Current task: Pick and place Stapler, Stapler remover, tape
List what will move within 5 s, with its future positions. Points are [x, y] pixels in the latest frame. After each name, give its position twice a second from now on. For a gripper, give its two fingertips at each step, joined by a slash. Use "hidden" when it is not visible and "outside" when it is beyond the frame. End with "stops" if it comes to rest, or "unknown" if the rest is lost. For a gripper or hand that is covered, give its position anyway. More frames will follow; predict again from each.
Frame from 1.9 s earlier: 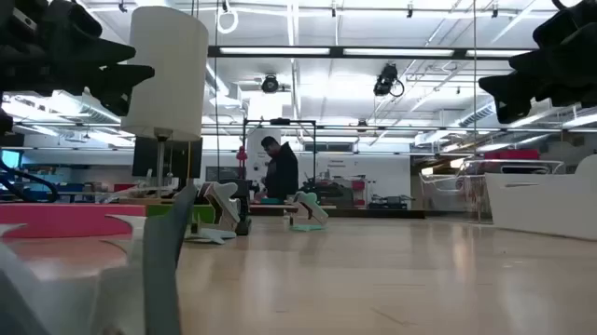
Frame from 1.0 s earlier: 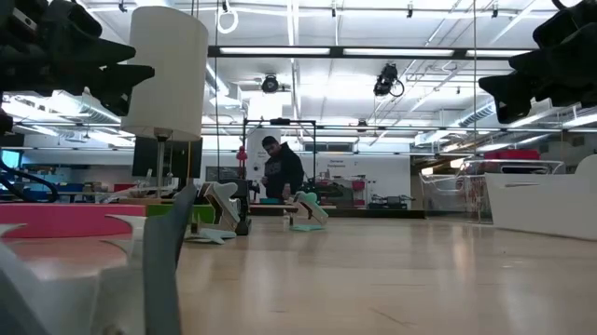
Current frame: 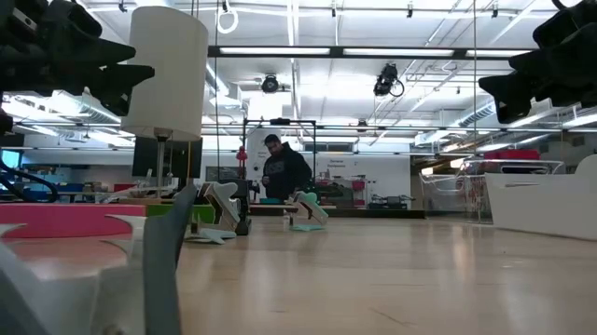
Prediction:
robot's left gripper: [152, 70]/[135, 52] [152, 66]/[135, 48] [166, 72]/[161, 63] [190, 148]/[183, 151] [191, 177]/[180, 182] [181, 195]/[172, 197] [181, 208]/[172, 211] [176, 210]/[167, 211] [182, 203]/[174, 204] [174, 207]/[166, 210] [175, 214]/[167, 217]

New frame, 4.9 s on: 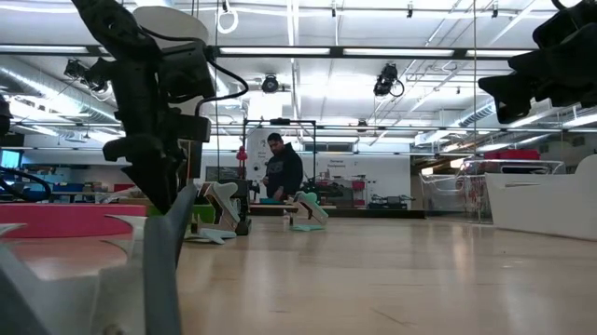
green tape roll: [180, 215] [181, 215] [208, 195] [267, 114] [321, 25] [338, 2] [341, 0] stops
robot's left gripper: [174, 213]/[167, 216] [178, 215]/[174, 217] [196, 202]/[193, 202] [264, 93]/[259, 88] outside outside outside outside outside outside outside
robot's right gripper: [509, 65]/[483, 83] [510, 65]/[483, 83] [510, 65]/[483, 83] [503, 65]/[478, 81] outside/[479, 16] outside/[483, 9] outside/[428, 10] outside outside outside outside

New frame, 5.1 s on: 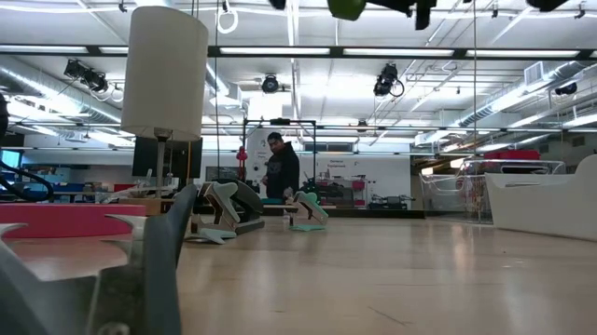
green tape roll: [347, 0] [423, 43] [461, 109] [479, 146] [482, 157] [482, 191] [478, 201] [473, 212] stops
robot's left gripper: outside [265, 52]/[261, 47] [262, 56]/[259, 51] [261, 57]/[258, 51] [261, 57]/[258, 51] [261, 58]/[258, 52] [260, 58]/[257, 52] [260, 64]/[259, 61] [256, 114]/[259, 114] [269, 181]/[275, 184] [284, 191]/[295, 196]
robot's right gripper: outside [436, 52]/[438, 53] [474, 110]/[476, 109] [490, 140]/[493, 139] [495, 152]/[498, 151] [489, 156]/[505, 148] [488, 156]/[505, 147] [427, 147]/[440, 149] [380, 112]/[389, 121] [363, 76]/[368, 89] [357, 58]/[362, 72]

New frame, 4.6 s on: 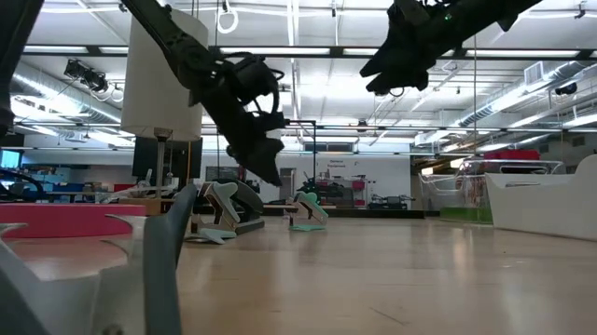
small pink staple remover: [296, 215] [296, 215] [296, 215] [298, 210] [307, 184] [329, 112] [327, 105] [329, 101] [358, 102] [480, 108] [562, 126]
robot's left gripper: [274, 184]/[282, 188] [285, 194]/[296, 199] [287, 203]/[299, 208] [299, 203]/[299, 203] [306, 177]/[306, 177] [319, 101]/[319, 100] [320, 93]/[320, 93] [322, 89]/[322, 89] [309, 99]/[309, 99] [248, 98]/[247, 97] [231, 98]/[230, 96]
robot's right gripper: [363, 74]/[367, 87] [355, 53]/[360, 67] [353, 48]/[358, 63] [354, 49]/[358, 64] [367, 76]/[371, 88] [340, 87]/[344, 97] [331, 96]/[333, 105] [323, 103]/[324, 108] [344, 103]/[344, 103] [500, 112]/[500, 112] [570, 121]/[570, 122]

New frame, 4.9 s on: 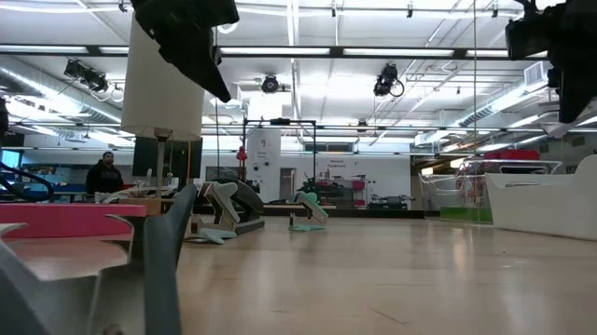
pink tape roll: [65, 221] [65, 221] [65, 221] [65, 221] [65, 221] [61, 221] [48, 221] [98, 172] [219, 56] [297, 16] [326, 28]
robot's left gripper: [231, 98]/[230, 97] [227, 101]/[226, 99] [200, 114]/[199, 113] [124, 132]/[120, 130] [83, 181]/[69, 182] [64, 208]/[55, 210] [60, 228]/[57, 229] [117, 179]/[114, 181] [240, 35]/[243, 36] [283, 1]/[289, 2] [308, 20]/[314, 23]
robot's right gripper: [568, 121]/[568, 122] [570, 126]/[570, 126] [554, 123]/[556, 127] [533, 116]/[535, 122] [484, 83]/[483, 96] [467, 72]/[466, 86] [456, 64]/[456, 78] [452, 57]/[452, 73] [429, 14]/[428, 38] outside/[408, 5] [368, 3]/[375, 22]

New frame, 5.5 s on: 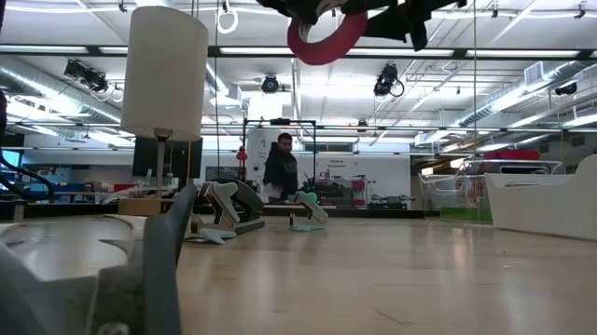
pink tape roll: [327, 25] [332, 29] [412, 69] [462, 108] [487, 148] [483, 172] [476, 182] [474, 185] [477, 189] [481, 196] [484, 203]
robot's left gripper: [310, 15]/[316, 18] [308, 15]/[319, 20] [266, 46]/[275, 62] [229, 99]/[235, 109] [223, 111]/[228, 119] [213, 109]/[216, 117] [212, 103]/[215, 112] [214, 101]/[217, 110] [214, 101]/[217, 110] [208, 117]/[218, 117] [210, 176]/[230, 178]
robot's right gripper: [345, 10]/[352, 29] [345, 23]/[347, 27] [415, 64]/[418, 66] [474, 107]/[480, 106] [485, 148]/[489, 144] [484, 165]/[488, 161] [480, 177]/[490, 166] [473, 178]/[486, 164] [447, 136]/[457, 133] [404, 80]/[410, 88] [395, 56]/[400, 65]

